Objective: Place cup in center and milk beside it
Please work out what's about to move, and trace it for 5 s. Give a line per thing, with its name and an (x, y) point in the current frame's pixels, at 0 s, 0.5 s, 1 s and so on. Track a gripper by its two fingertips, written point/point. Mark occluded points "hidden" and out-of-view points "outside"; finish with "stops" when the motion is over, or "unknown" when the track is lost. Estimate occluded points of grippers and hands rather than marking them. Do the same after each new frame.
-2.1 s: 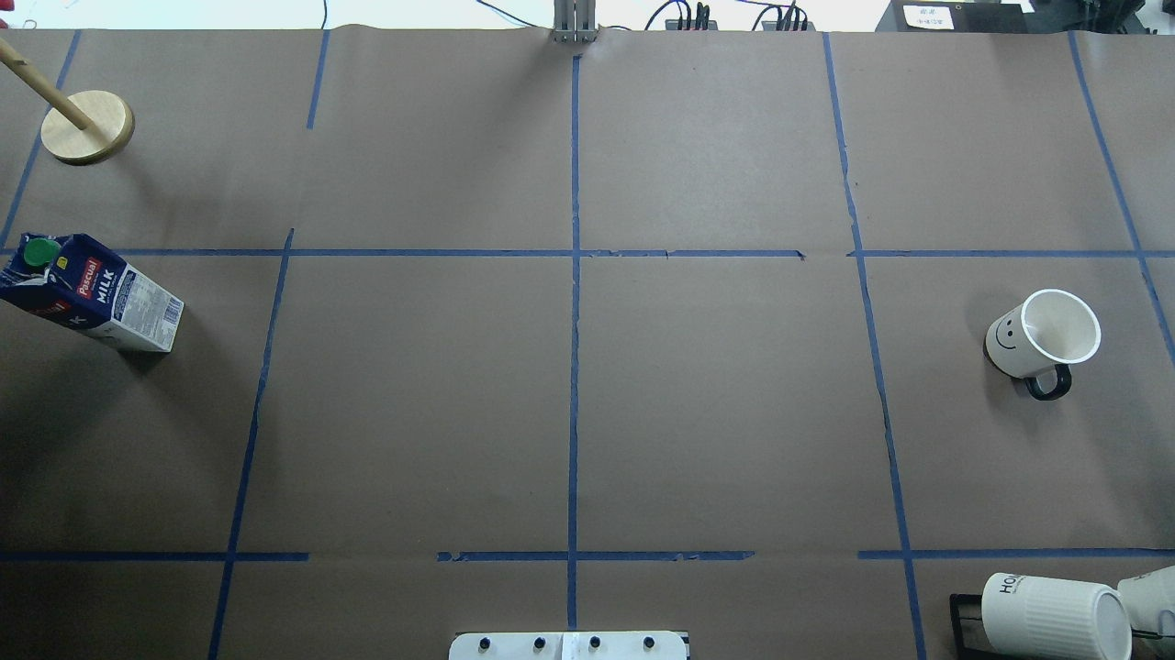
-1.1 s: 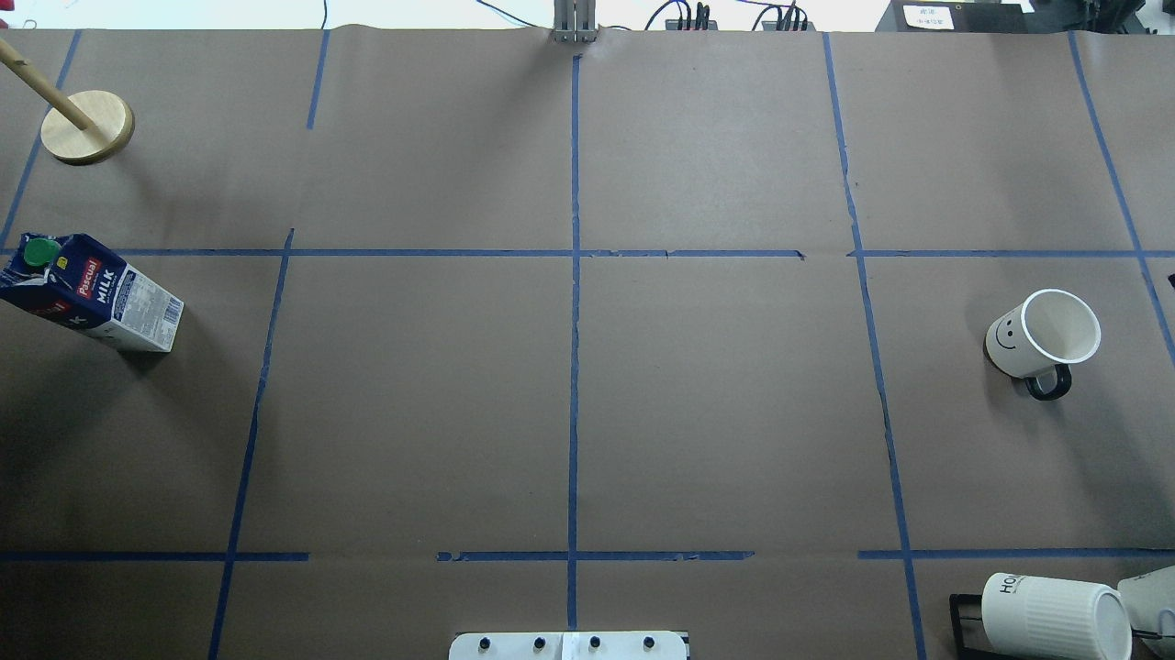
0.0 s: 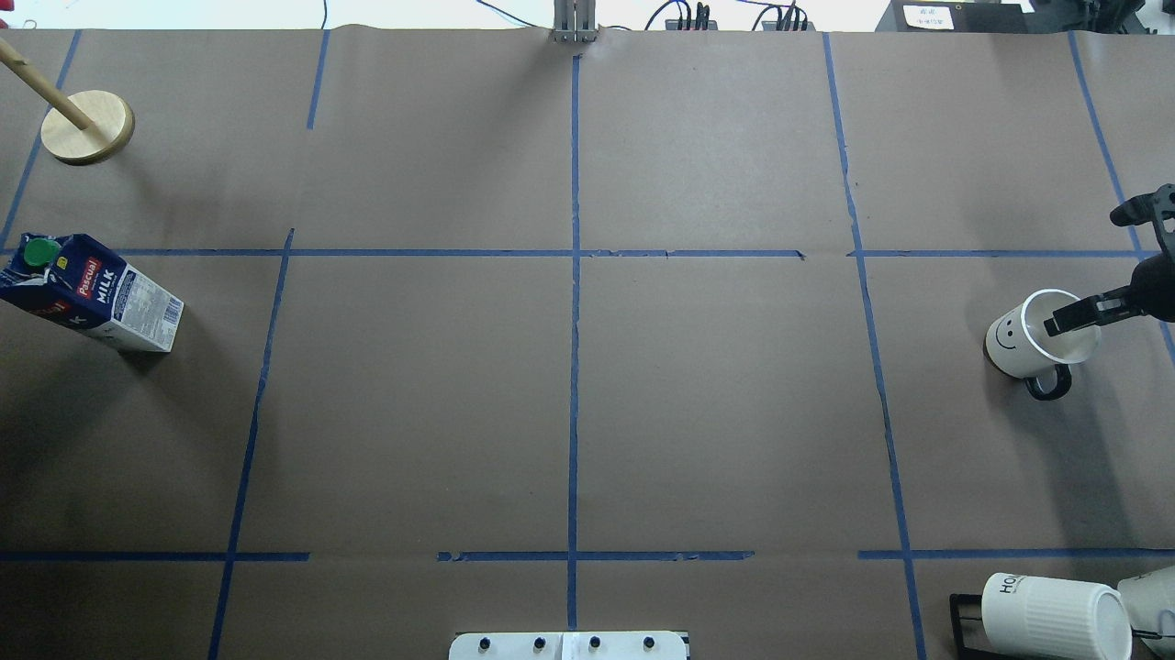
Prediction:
white mug with black handle: (1043, 337) (1040, 335) (997, 318) (875, 268) (717, 253) (616, 262) (605, 277) stops
robot's right gripper: (1050, 327)/(1106, 314) (1060, 331)/(1075, 328) (1049, 317)/(1052, 317) (926, 258)/(929, 258) (751, 257)/(754, 257) (653, 267)/(656, 268) (640, 283)/(642, 283) (625, 278)/(646, 281) (631, 209)/(702, 222) (814, 132)/(893, 133) (1062, 145)/(1134, 132)

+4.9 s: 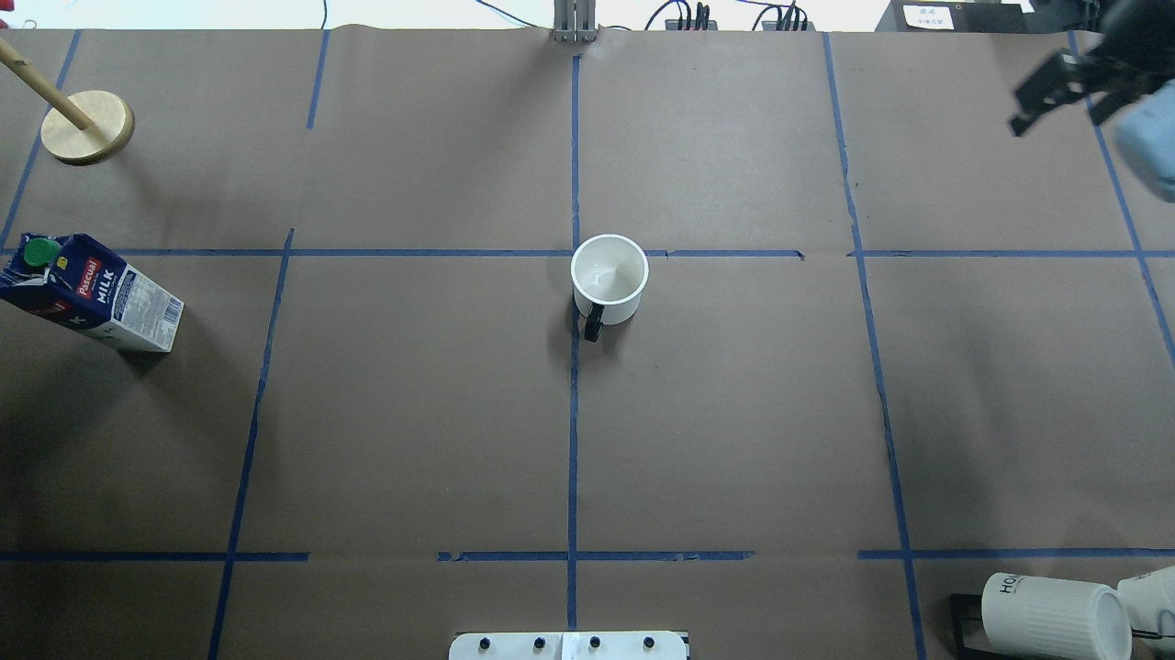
blue and white milk carton: (96, 293) (96, 293) (96, 293) (96, 293) (96, 293) (96, 293) (96, 293) (111, 279) (170, 240) (314, 231) (466, 248)
robot's left gripper: outside outside outside outside outside/(48, 227) (15, 256)/(89, 261) (27, 270)/(99, 276) (64, 265)/(96, 268) (120, 204)/(155, 207) (296, 204)/(331, 204) (463, 216)/(498, 213)
robot's right gripper: (1008, 130)/(1083, 120) outside outside outside stops

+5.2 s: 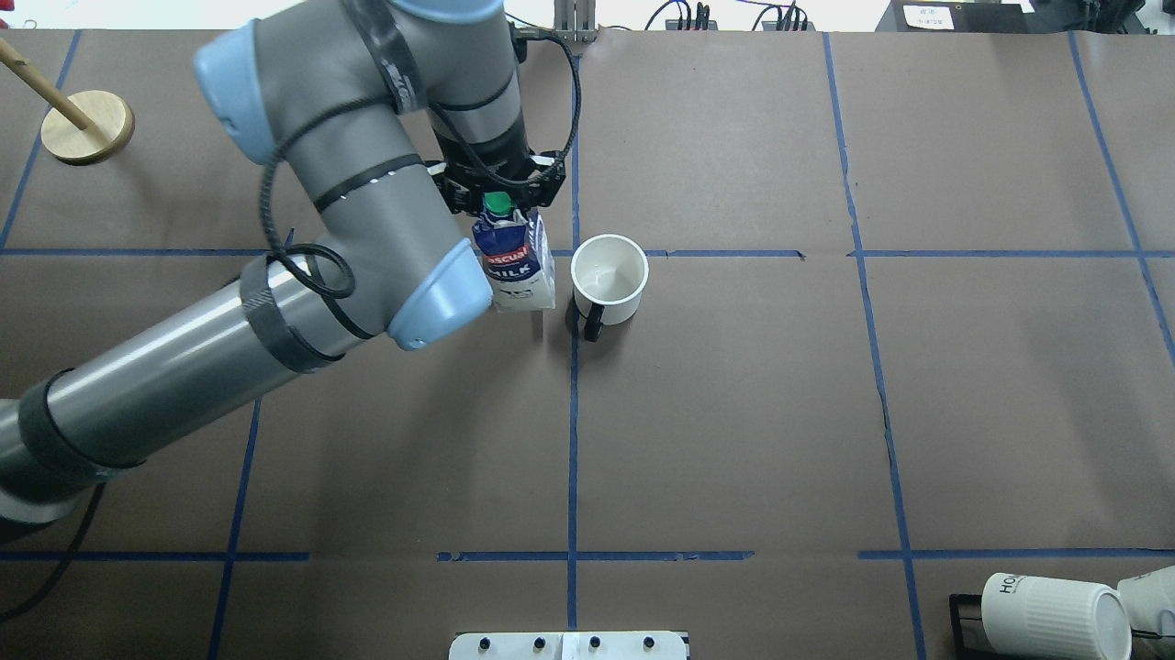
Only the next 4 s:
robot's left gripper: (488, 222)/(522, 219) (511, 232)/(546, 229) (491, 222)/(561, 218) (395, 168)/(479, 172) (100, 157)/(178, 176) outside outside outside outside

